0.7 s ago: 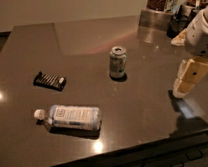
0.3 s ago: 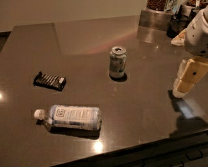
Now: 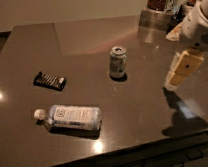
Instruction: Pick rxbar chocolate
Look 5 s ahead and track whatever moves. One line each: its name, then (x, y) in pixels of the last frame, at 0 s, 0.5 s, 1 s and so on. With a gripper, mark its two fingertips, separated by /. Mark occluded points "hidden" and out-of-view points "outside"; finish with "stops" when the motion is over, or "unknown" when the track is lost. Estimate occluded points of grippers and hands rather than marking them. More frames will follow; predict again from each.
robot gripper: (169, 88)/(167, 38) (144, 76)/(146, 31) (114, 76)/(121, 34) (86, 82)/(96, 42) (69, 86)/(78, 49) (58, 91)/(65, 55) (55, 94)/(61, 60) (52, 96)/(58, 63) (51, 94)/(55, 69) (51, 89)/(54, 74) (52, 83)/(54, 72)

